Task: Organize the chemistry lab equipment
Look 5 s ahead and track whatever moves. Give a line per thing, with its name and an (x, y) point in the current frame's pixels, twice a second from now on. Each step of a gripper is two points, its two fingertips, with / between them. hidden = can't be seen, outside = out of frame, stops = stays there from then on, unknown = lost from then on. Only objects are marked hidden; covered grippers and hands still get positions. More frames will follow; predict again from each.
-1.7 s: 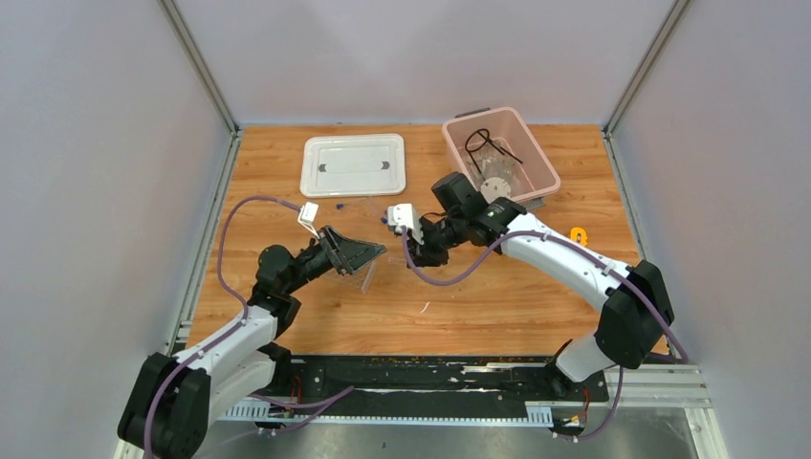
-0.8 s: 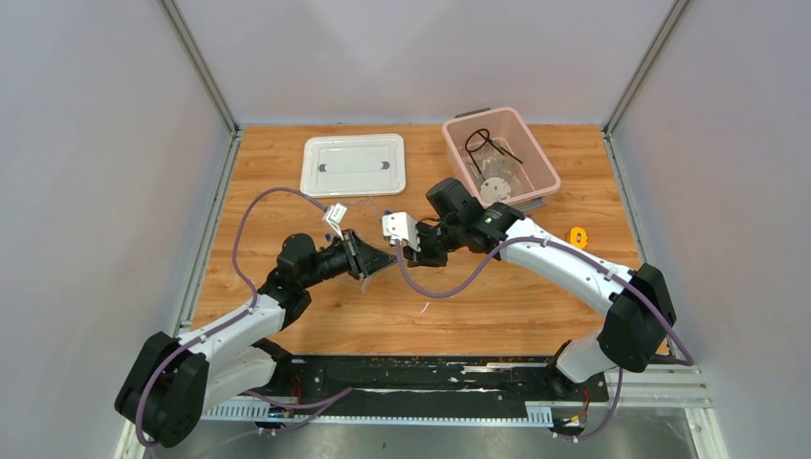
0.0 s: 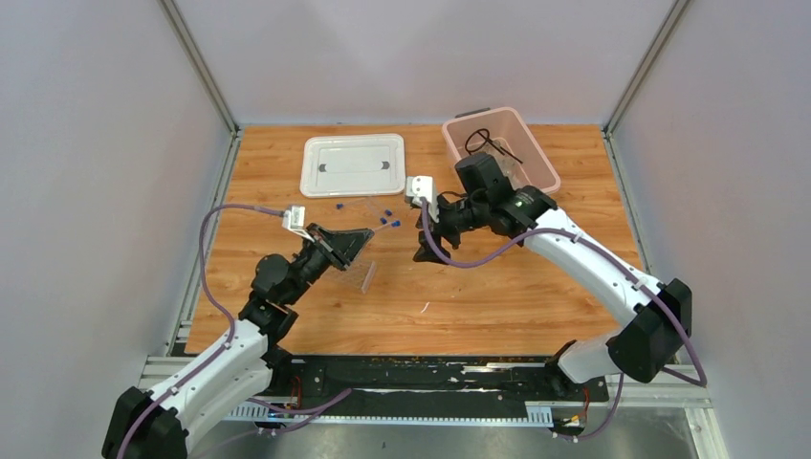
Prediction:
blue-capped test tube: (384, 228) (385, 211) (394, 211) (406, 214) (408, 214) (412, 214) (412, 215) (405, 231) (406, 240) (407, 246) (408, 248)
robot's left gripper: (371, 230)/(371, 230) (369, 214)/(369, 214) (385, 213)/(385, 213) (399, 218)/(399, 218) (401, 220)/(401, 220) (404, 222)/(404, 222) (390, 222)/(416, 234) (366, 219)/(394, 236) (387, 223)/(405, 236) (402, 231)/(409, 235) (406, 233)/(411, 236)
robot's right gripper: (413, 260)/(414, 230) (405, 234)/(407, 219) (404, 220)/(406, 227) (403, 216)/(403, 225) (404, 215)/(404, 222) (405, 215)/(405, 217) (405, 218)/(406, 219) (399, 236)/(399, 234) (405, 253)/(404, 250) stops

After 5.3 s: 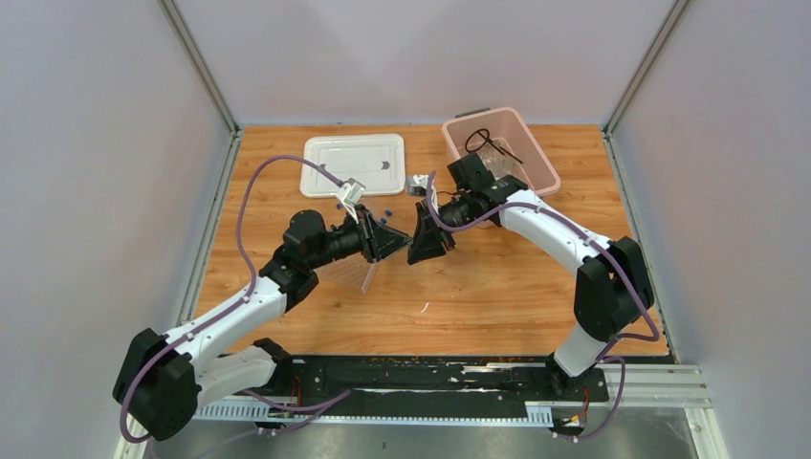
blue-capped test tube: (408, 249) (408, 249) (397, 250) hidden hidden hidden hidden hidden (336, 252) stops
robot's left gripper: (408, 235)/(411, 238) (411, 239)/(411, 239) (399, 236)/(399, 236) (365, 236)/(365, 236) (335, 234)/(335, 234) (333, 230)/(333, 230) (334, 231)/(334, 231) (333, 234)/(336, 234) (322, 235)/(342, 234) (319, 231)/(354, 233) (328, 230)/(360, 235)
robot's right gripper: (407, 261)/(406, 258) (408, 263)/(407, 260) (411, 272)/(404, 247) (412, 268)/(408, 239) (411, 267)/(407, 239) (411, 269)/(407, 239) (411, 269)/(406, 240) (411, 269)/(407, 240) (411, 269)/(407, 240) (412, 266)/(411, 236) (412, 220)/(424, 190)

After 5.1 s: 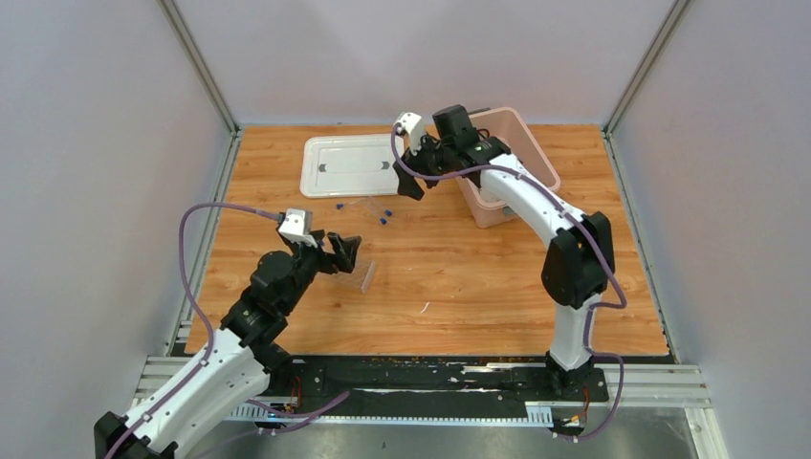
blue-capped test tube: (378, 205) (378, 205) (378, 205) (380, 205) (387, 208) (396, 213) (405, 219) (406, 222) (401, 224) stops
robot's left gripper: (325, 230)/(358, 236) (312, 236)/(346, 240) (309, 236)/(343, 239) (309, 237)/(343, 240) (310, 237)/(344, 241) (324, 241)/(356, 248) (358, 238)/(382, 246) (372, 225)/(385, 229) (390, 217)/(394, 219) (398, 217)/(400, 218) (405, 219)/(405, 220)
robot's right gripper: (399, 192)/(414, 171) (392, 204)/(399, 198) (385, 206)/(389, 202) (385, 210)/(389, 207) (395, 209)/(397, 206) (418, 227)/(420, 224) (420, 226)/(422, 224) (410, 227)/(410, 226) (406, 233)/(406, 232) stops

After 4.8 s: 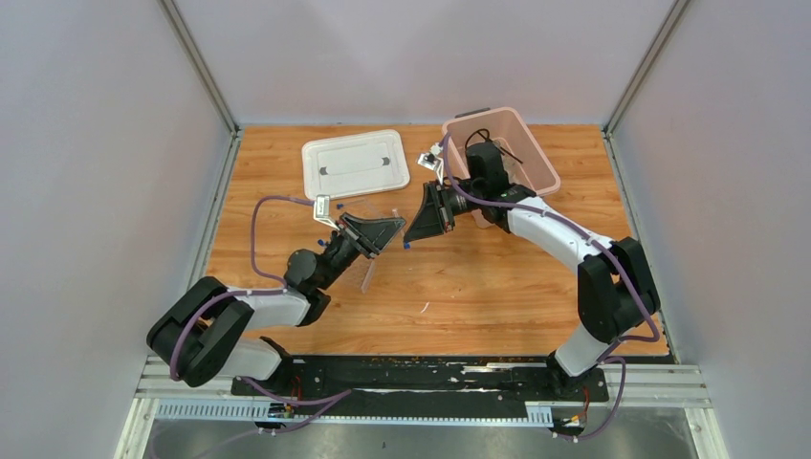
blue-capped test tube: (400, 228) (400, 232) (400, 243) (402, 265) (404, 271) (402, 269) (396, 261) (390, 253) (388, 247) (387, 246) (382, 238)
robot's left gripper: (404, 219)/(405, 219) (408, 225)/(408, 225) (406, 236)/(406, 236) (410, 260)/(410, 260) (411, 267)/(411, 267) (402, 258)/(410, 270) (368, 247)/(387, 266) (366, 246)/(376, 249) (378, 248)/(380, 247) (380, 247)/(380, 247) (372, 242)/(372, 242)
robot's right gripper: (404, 237)/(404, 236) (407, 243)/(407, 236) (418, 257)/(412, 239) (413, 268)/(407, 252) (407, 263)/(406, 259) (404, 262)/(403, 260) (399, 251)/(398, 250) (400, 237)/(400, 237) stops

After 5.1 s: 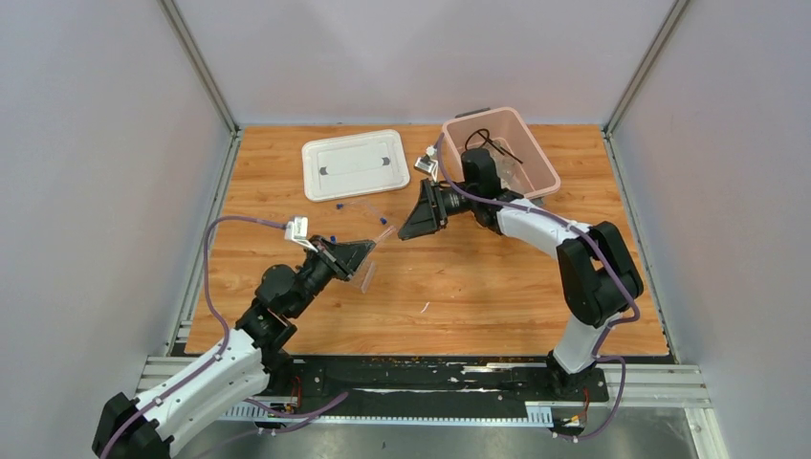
blue-capped test tube: (381, 237) (369, 245) hidden hidden hidden hidden hidden hidden (350, 257) stops
robot's left gripper: (371, 241)/(371, 241) (364, 243)/(364, 243) (343, 250)/(343, 250) (344, 253)/(344, 253) (344, 253)/(344, 253) (344, 254)/(344, 254) (344, 250)/(346, 251) (345, 244)/(348, 245) (347, 243)/(351, 244) (343, 236)/(359, 240) (321, 225)/(356, 233)
robot's right gripper: (398, 235)/(400, 237) (403, 242)/(402, 239) (405, 247)/(405, 243) stops

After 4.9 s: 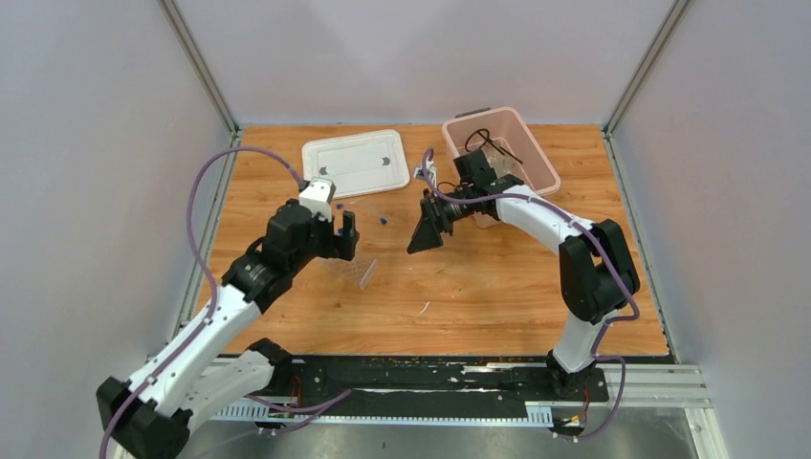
blue-capped test tube: (373, 212) (373, 212) (373, 212) (374, 211) (378, 209) (387, 213) (408, 225) (416, 225) (409, 227) stops
robot's left gripper: (322, 225)/(357, 234) (322, 226)/(356, 234) (320, 224)/(355, 237) (305, 236)/(340, 247) (305, 233)/(340, 244) (305, 232)/(340, 244) (323, 234)/(354, 248) (387, 239)/(406, 248) (407, 229)/(418, 227) (411, 231)/(421, 227) (417, 237)/(426, 234)
robot's right gripper: (408, 250)/(411, 239) (393, 226)/(404, 209) (380, 220)/(392, 206) (371, 211)/(383, 201) (377, 214)/(381, 210) (390, 216)/(392, 214) (410, 228)/(412, 226) (415, 226)/(416, 226) (410, 228)/(410, 228) stops

